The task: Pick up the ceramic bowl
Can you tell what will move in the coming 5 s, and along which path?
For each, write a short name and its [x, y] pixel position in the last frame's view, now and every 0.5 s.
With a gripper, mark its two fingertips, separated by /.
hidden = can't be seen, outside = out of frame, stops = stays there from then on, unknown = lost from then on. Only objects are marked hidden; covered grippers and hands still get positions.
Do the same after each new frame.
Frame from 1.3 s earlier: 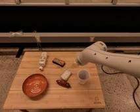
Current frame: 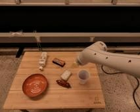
reddish-brown ceramic bowl: [35, 85] [35, 85] [35, 85] [35, 85] [35, 85] [35, 85] [35, 85] [35, 85] [35, 85] [35, 85] [35, 82]
robot's right gripper: [71, 67]/[79, 58] [71, 67]/[79, 58] [71, 67]/[79, 58] [71, 67]/[79, 58] [69, 69]/[76, 59] [58, 80]/[63, 66] [48, 89]/[48, 76] [42, 97]/[41, 82] [40, 98]/[37, 85] [39, 99]/[35, 86] [38, 95]/[36, 88]

